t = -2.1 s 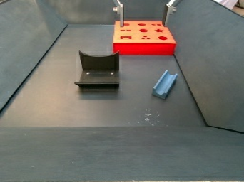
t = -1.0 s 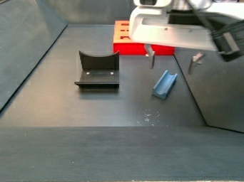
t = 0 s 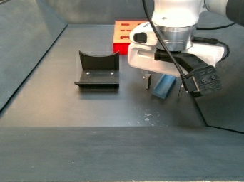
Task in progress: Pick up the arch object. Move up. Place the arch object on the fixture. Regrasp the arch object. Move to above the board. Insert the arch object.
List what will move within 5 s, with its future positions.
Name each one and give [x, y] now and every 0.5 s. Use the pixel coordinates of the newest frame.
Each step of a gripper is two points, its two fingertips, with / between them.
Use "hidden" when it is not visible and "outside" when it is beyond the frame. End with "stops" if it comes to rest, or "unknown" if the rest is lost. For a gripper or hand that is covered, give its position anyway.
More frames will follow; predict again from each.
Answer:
blue arch block: [165, 85] [165, 84] [164, 82] [166, 80] [169, 68] [173, 52] [178, 33] [168, 27] [149, 29] [130, 31] [115, 20]
gripper: [149, 87]/[177, 94] [156, 88]/[168, 91] [155, 87]/[168, 90] [158, 86]/[170, 90] [160, 72]/[173, 75] [162, 57]/[177, 60] [167, 37]/[184, 40] [157, 32]/[173, 34] [138, 34]/[152, 35] [124, 36]/[137, 36] [107, 27]/[122, 28]

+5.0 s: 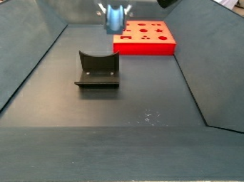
blue arch block: [115, 20] [106, 16] [98, 21] [100, 47] hidden hidden hidden [99, 66] stops
gripper: [107, 27]/[122, 28] [97, 24]/[113, 24] [90, 27]/[105, 27] [93, 51]/[106, 50] [93, 70]/[105, 69] [85, 74]/[112, 74] [81, 59]/[110, 59] [78, 43]/[109, 42] [78, 15]/[110, 14] [80, 6]/[111, 4] [80, 8]/[112, 5]

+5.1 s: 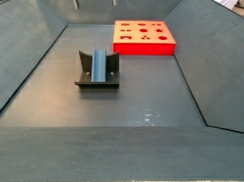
blue arch block: [99, 66] [99, 66] [99, 66] [99, 66] [99, 66] [99, 66] [99, 66] [98, 65] [95, 54] [89, 33] [85, 20]
gripper: [80, 8]/[112, 5] [80, 7]/[113, 5] [80, 6]/[114, 5] [79, 5]/[114, 2] [81, 9]/[115, 6] [85, 34]/[116, 31] [86, 51]/[115, 49] [87, 62]/[114, 60] [90, 52]/[103, 51] [83, 30]/[98, 28] [75, 2]/outside

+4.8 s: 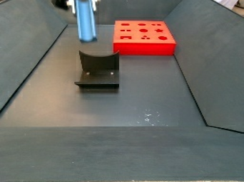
blue arch block: [85, 20] hidden hidden hidden hidden hidden [134, 1] [132, 12] [128, 21] [126, 27] [126, 32]
gripper: [79, 14]/[94, 12] outside outside outside outside outside outside [126, 9]/[137, 10] [122, 18]/[133, 19] [120, 22]/[131, 23] [121, 34]/[130, 34]

